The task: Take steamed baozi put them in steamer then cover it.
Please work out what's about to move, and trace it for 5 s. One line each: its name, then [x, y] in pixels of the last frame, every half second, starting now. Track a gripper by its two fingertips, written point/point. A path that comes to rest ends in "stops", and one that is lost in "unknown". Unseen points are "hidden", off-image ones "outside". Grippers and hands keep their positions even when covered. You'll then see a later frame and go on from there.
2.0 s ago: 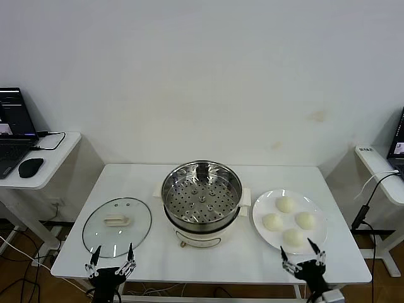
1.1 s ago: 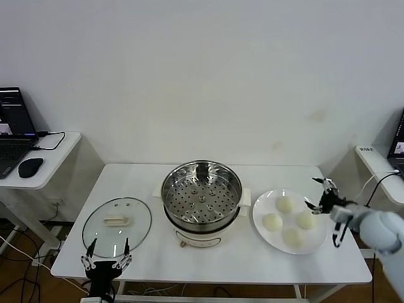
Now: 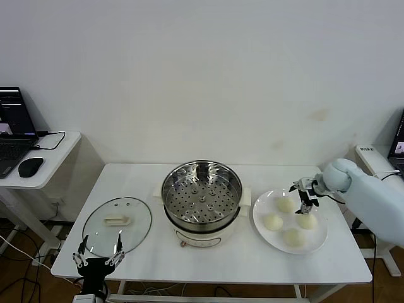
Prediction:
white baozi: [285, 205] [285, 205] [285, 203] [271, 182] [256, 161] [232, 154] [202, 170] [201, 179] stops
robot's left gripper: [87, 235]/[119, 234] [82, 234]/[114, 233] [80, 233]/[112, 232] [82, 232]/[114, 231] [83, 231]/[115, 230] [75, 230]/[108, 227] [69, 229]/[102, 226] [69, 228]/[102, 225] [67, 226]/[101, 223] [71, 223]/[105, 221] [68, 221]/[102, 220]
robot's right gripper: [290, 193]/[295, 213] [286, 194]/[291, 214] [285, 196]/[288, 210] [286, 183]/[289, 197] [262, 145]/[267, 160] [210, 151]/[220, 165] [195, 169]/[209, 177] [194, 175]/[211, 182] [202, 158]/[220, 173] [261, 164]/[271, 187] [284, 193]/[291, 216]

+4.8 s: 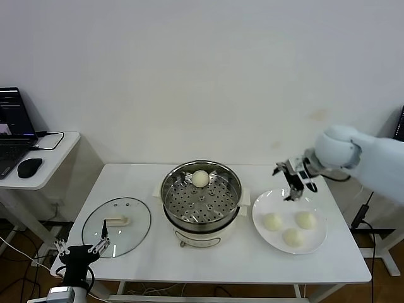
white baozi: [273, 222] [273, 222] [273, 220] [273, 218] [273, 211] [271, 179] [220, 163] [187, 184] [185, 190] [183, 194] [183, 194]
robot's left gripper: [70, 222]/[104, 220] [65, 222]/[99, 221] [62, 224]/[97, 222] [63, 224]/[97, 222] [63, 222]/[98, 220] [68, 218]/[102, 216] [64, 217]/[98, 215] [60, 216]/[94, 214] [60, 216]/[95, 213] [64, 215]/[99, 213] [69, 219]/[103, 217]
robot's right gripper: [280, 183]/[288, 207] [284, 202]/[290, 224] [275, 210]/[280, 232] [272, 214]/[275, 232] [277, 202]/[280, 218] [265, 164]/[268, 182] [212, 158]/[214, 177] [186, 179]/[187, 196] [185, 178]/[186, 200] [223, 163]/[229, 186] [281, 189]/[290, 213]

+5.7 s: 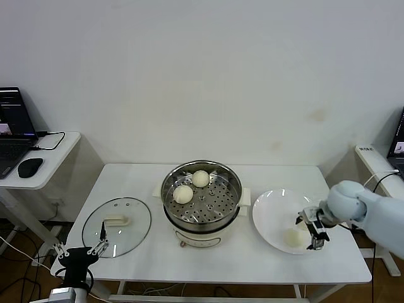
white baozi: [293, 237] [293, 236] [293, 236] [290, 211] [265, 164] [216, 179] [197, 198] [199, 210] stops
robot's left gripper: [68, 224]/[102, 222] [67, 224]/[101, 222] [67, 223]/[100, 221] [67, 220]/[101, 218] [66, 220]/[100, 218] [59, 222]/[94, 218] [57, 223]/[92, 219] [57, 225]/[92, 220] [57, 221]/[92, 217] [63, 216]/[98, 214] [68, 218]/[102, 217]
robot's right gripper: [299, 227]/[308, 250] [293, 228]/[300, 251] [294, 229]/[298, 246] [290, 201]/[294, 217] [258, 154]/[262, 172] [205, 172]/[215, 188] [191, 195]/[207, 206] [191, 205]/[210, 215] [196, 186]/[217, 201] [252, 163]/[265, 184] [302, 187]/[310, 210]

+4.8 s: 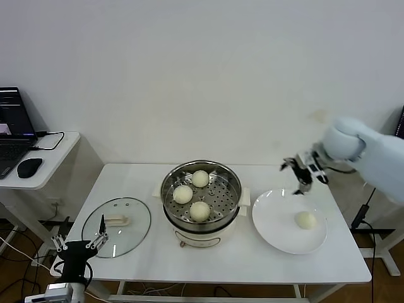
white baozi: [306, 220] [306, 220] [306, 220] [306, 220] [307, 218] [301, 200] [270, 182] [223, 169] [216, 186] [218, 192] [218, 194]
robot's right gripper: [288, 175]/[298, 197] [311, 200]/[319, 223] [310, 209]/[317, 230] [307, 212]/[312, 231] [307, 212]/[311, 228] [307, 195]/[311, 211] [270, 158]/[273, 176] [226, 162]/[227, 179] [221, 178]/[220, 195] [223, 184]/[222, 202] [226, 171]/[224, 194]

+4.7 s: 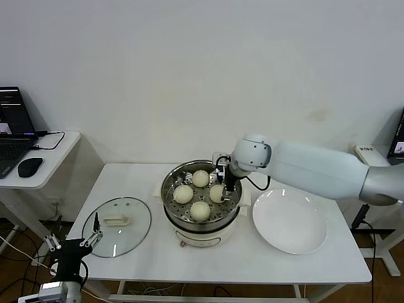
glass lid with cream handle: [117, 227] [117, 227] [117, 227] [117, 227] [117, 227] [117, 227] [117, 227] [117, 227] [116, 227] [117, 219] [119, 207]
robot's left gripper: [60, 216]/[95, 213] [64, 215]/[98, 212] [72, 218]/[105, 215] [75, 217]/[107, 219] [99, 215]/[114, 229] [108, 214]/[112, 230] [111, 205]/[113, 221] [111, 198]/[114, 213] [111, 201]/[114, 210] [111, 205]/[111, 206] [96, 192]/[97, 193]
robot's right gripper: [224, 178]/[223, 200] [228, 166]/[223, 189] [241, 156]/[225, 177] [280, 169]/[256, 179] [325, 216]/[297, 217] [340, 245]/[311, 243] [344, 256]/[315, 253] [345, 259]/[316, 256] [343, 260]/[314, 258] [339, 260]/[311, 258] [331, 257]/[303, 258]

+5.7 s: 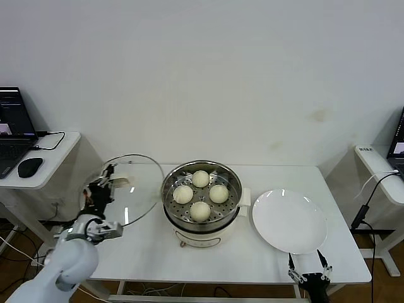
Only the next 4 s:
glass lid with cream handle: [122, 191] [161, 186] [184, 186] [198, 188] [201, 190] stops
robot's left gripper: [110, 165]/[111, 167] [154, 159]/[155, 161] [183, 158]/[183, 160] [195, 161]/[195, 163] [198, 164]/[198, 166] [198, 166]/[198, 168] [193, 162]/[195, 172] [174, 171]/[186, 189] [128, 193]/[157, 203]
robot's right gripper: [320, 252]/[293, 253] [319, 251]/[291, 253] [317, 253]/[290, 255] [314, 255]/[287, 257] [311, 255]/[285, 258] [309, 256]/[283, 259] stops

